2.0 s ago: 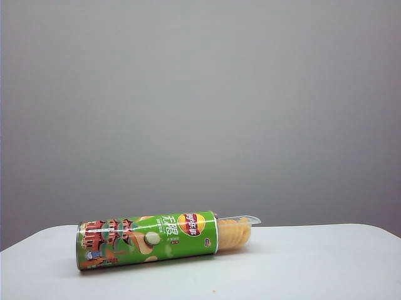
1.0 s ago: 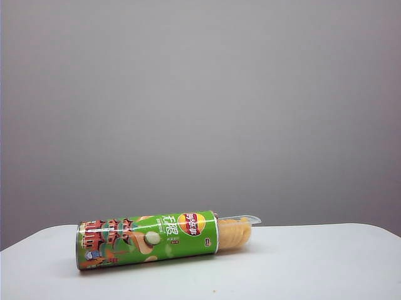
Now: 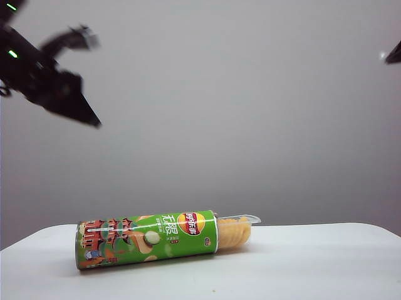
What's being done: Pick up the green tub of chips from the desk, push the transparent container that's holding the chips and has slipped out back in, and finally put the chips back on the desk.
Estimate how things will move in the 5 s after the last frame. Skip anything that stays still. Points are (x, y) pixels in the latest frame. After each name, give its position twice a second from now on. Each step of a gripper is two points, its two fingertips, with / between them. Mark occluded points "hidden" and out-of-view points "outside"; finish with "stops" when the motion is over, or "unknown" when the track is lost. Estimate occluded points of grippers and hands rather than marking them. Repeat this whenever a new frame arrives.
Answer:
green tub of chips: (147, 240) (147, 240) (147, 240) (148, 240) (155, 240) (210, 191) (221, 174) (219, 177) (225, 174) (230, 171) (215, 179)
transparent container with chips: (190, 237) (190, 237) (190, 237) (191, 237) (199, 237) (262, 189) (267, 169) (264, 174) (247, 172) hidden hidden
robot's left gripper: (79, 111)/(92, 117) (104, 157)/(117, 174) (108, 200)/(113, 217) (113, 247)/(115, 264) (122, 246)/(124, 260) (172, 197)/(175, 212) (184, 183)/(190, 195) (183, 184)/(189, 196) (190, 181)/(197, 190) (196, 178)/(205, 185) (182, 181)/(192, 192)
robot's right gripper: (390, 54)/(392, 55) (344, 110)/(345, 112) (341, 120)/(342, 122) (340, 122)/(340, 124) (342, 137)/(344, 144) (329, 149)/(334, 169) (320, 148)/(324, 167) (319, 153)/(320, 161) (306, 154)/(306, 157) (280, 153)/(280, 155) (311, 149)/(314, 165)

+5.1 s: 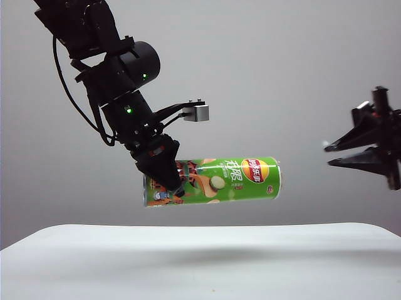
green tub of chips: (212, 181) (203, 211) (203, 232) (201, 238) stops
robot's left gripper: (177, 184)/(185, 196) (164, 220)/(171, 234) (169, 235)/(174, 252) (165, 231)/(173, 253) (132, 163)/(148, 178) (71, 97)/(93, 96) outside outside outside outside outside
robot's right gripper: (322, 150)/(325, 163) (331, 141)/(333, 156) (331, 142)/(333, 156) (331, 142)/(333, 156) (336, 128)/(336, 129) (340, 39)/(341, 41) outside outside outside outside outside

